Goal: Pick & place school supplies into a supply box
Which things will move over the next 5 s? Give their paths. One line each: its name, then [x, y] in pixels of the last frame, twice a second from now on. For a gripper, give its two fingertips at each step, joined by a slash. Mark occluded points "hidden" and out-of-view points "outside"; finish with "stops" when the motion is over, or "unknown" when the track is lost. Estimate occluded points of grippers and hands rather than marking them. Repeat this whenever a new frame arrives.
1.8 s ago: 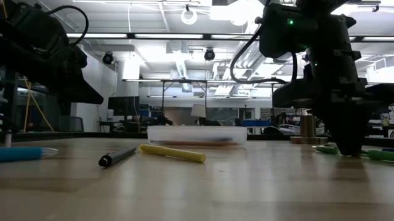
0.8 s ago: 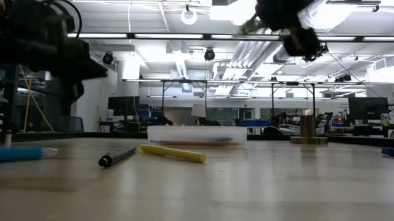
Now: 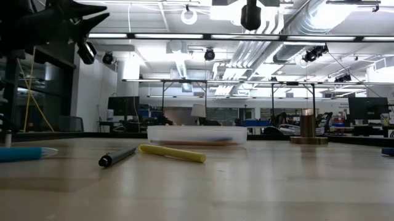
robot's left gripper: [111, 15]/[107, 8] [112, 15]/[109, 8] outside outside outside outside [169, 4]/outside [170, 4]/outside outside outside outside

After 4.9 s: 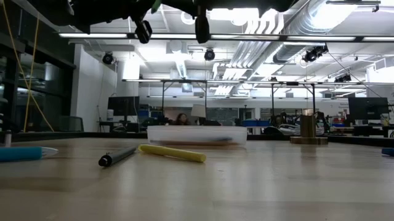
green pen: [158, 2] [158, 3] [157, 4] [150, 3] [143, 2] [147, 4] [155, 8] [169, 19] [176, 39] [180, 48] [183, 62]
robot's left gripper: outside outside outside outside outside outside [162, 2]/outside [177, 12]/[177, 10] [184, 35]/[184, 34] [188, 44]/[188, 42] [190, 57]/[191, 55]
robot's right gripper: outside outside/[158, 1] outside/[159, 5] [163, 0]/[165, 15] [207, 38]/[211, 50] [261, 73]/[264, 80] [282, 83]/[283, 86] [280, 84]/[281, 86] [278, 71]/[280, 72] [293, 49]/[295, 56] [299, 45]/[299, 55]

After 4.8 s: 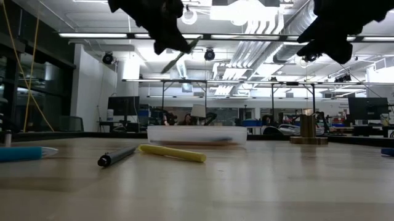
green pen: [182, 54] [184, 74] [183, 85] [182, 96] [191, 103] [187, 106] [186, 116] [187, 119] [190, 118] [191, 123] [196, 127]
gray pen with black tip: [117, 157] [117, 157] [117, 157] [117, 157] [108, 157] [113, 157] stops
robot's left gripper: [189, 51]/[189, 49] [193, 70]/[193, 69] [194, 85]/[194, 84] [192, 94]/[192, 92] [200, 100]/[200, 99] [196, 103]/[196, 103] [191, 115]/[191, 115] [192, 119]/[192, 119] [196, 118]/[195, 117] [195, 126]/[195, 125] [201, 128]/[201, 128]
robot's right gripper: [296, 43]/[297, 52] [302, 52]/[301, 62] [299, 52]/[298, 60] [294, 40]/[294, 49] [293, 43]/[293, 52] [301, 43]/[300, 52] [310, 33]/[308, 42] [316, 34]/[314, 43] stops

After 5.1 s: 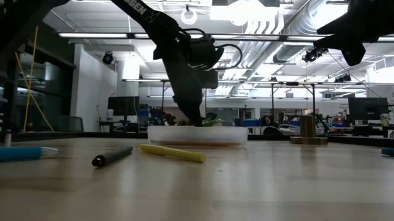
green pen: [197, 127] [197, 136] stops
robot's left gripper: [200, 129]/[200, 128] [199, 129]/[199, 128] [200, 103]/[200, 101] [171, 82]/[170, 77] [150, 47]/[150, 39] [132, 5]/outside outside outside outside outside outside

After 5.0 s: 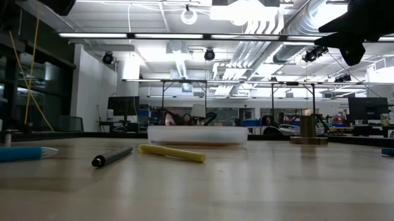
light blue pen: [22, 153] [22, 153] [22, 153] [22, 153] [22, 153] [22, 153] [20, 153] [19, 153] [21, 146] [25, 119] [31, 91]
robot's left gripper: outside outside/[0, 83] outside outside outside outside outside outside outside outside outside
robot's right gripper: [317, 32]/[315, 41] [320, 29]/[316, 39] [322, 29]/[317, 39] [324, 38]/[319, 47] [324, 40]/[320, 48] [323, 36]/[319, 45] stops

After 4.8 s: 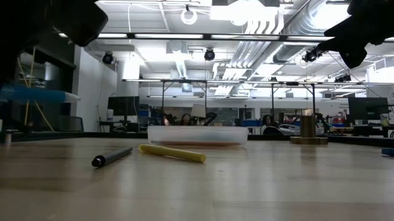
light blue pen: [26, 94] [40, 87] [53, 79] [71, 79] [113, 88] [154, 93] [183, 88] [195, 88] [202, 87] [208, 83] [216, 69]
robot's left gripper: outside outside [43, 82]/[44, 78] [90, 82]/[91, 78] [135, 90]/[137, 88] [161, 94]/[164, 92] [188, 88]/[190, 86] [202, 86]/[204, 84] [209, 85]/[211, 82] [213, 81]/[215, 78] [220, 65]/[221, 62]
robot's right gripper: [323, 36]/[319, 45] [323, 36]/[319, 45] [323, 36]/[319, 45] [323, 36]/[319, 45] [323, 36]/[319, 45] [323, 36]/[319, 45] [323, 36]/[319, 45] [325, 34]/[321, 44] [322, 29]/[319, 40] [298, 35]/[296, 46] [281, 39]/[281, 50]

